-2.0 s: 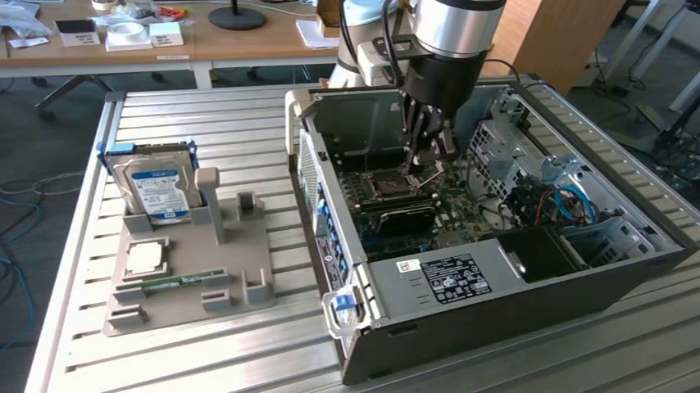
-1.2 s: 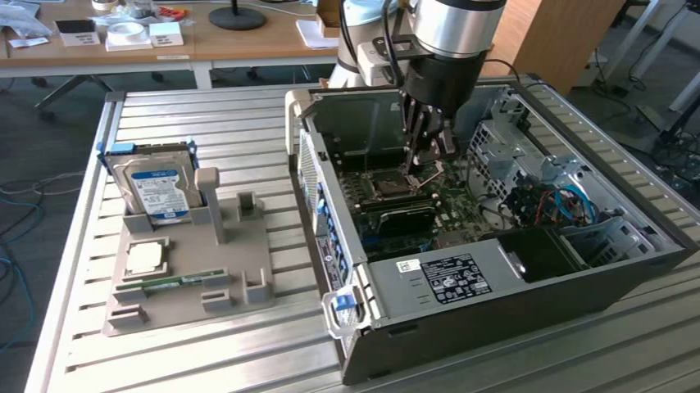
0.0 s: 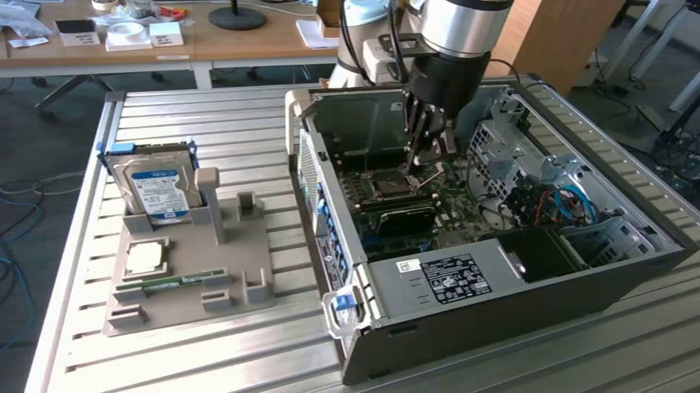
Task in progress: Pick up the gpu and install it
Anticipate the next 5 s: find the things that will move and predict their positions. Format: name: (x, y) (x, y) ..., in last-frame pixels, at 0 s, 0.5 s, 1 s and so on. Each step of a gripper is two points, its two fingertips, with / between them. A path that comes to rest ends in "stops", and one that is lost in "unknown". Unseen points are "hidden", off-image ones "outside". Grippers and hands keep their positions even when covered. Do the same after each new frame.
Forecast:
gripper: (413, 172)/(414, 172) (411, 173)/(411, 173) (411, 177)/(411, 177) (409, 181)/(409, 182) (408, 185)/(408, 186) (406, 189)/(406, 190) (405, 194)/(405, 194) (403, 198)/(404, 198) stops

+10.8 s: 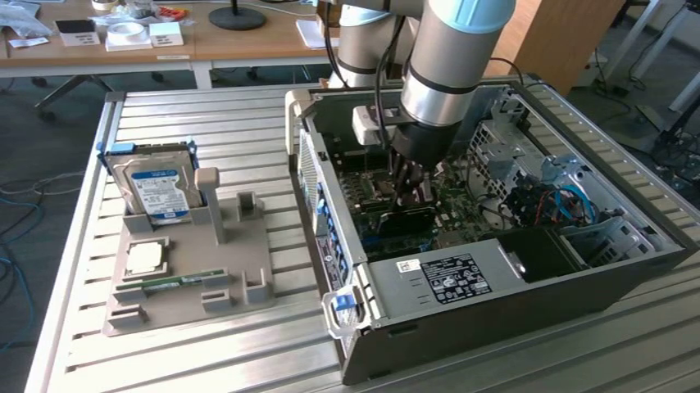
gripper: (397, 209)/(397, 209) (397, 210)/(397, 210) (396, 210)/(397, 210) (396, 211)/(396, 211) (395, 211)/(396, 211) (395, 211)/(395, 211) (395, 211)/(395, 211) (395, 211)/(395, 211) (396, 208)/(396, 208) (399, 198)/(399, 198) (402, 187)/(402, 188)

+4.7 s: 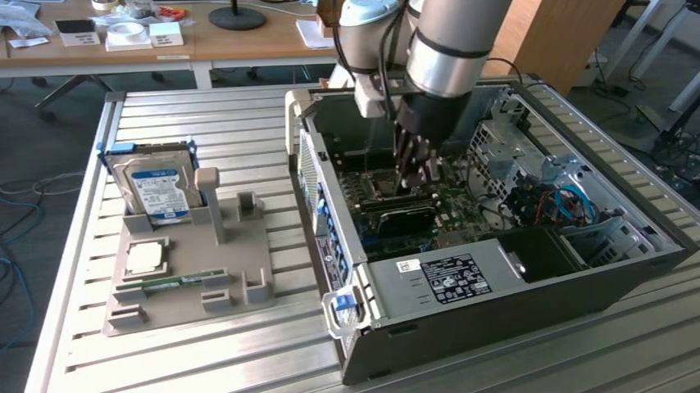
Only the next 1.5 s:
gripper: (400, 194)/(400, 194) (404, 183)/(404, 183) (407, 171)/(407, 171) (410, 161)/(410, 161)

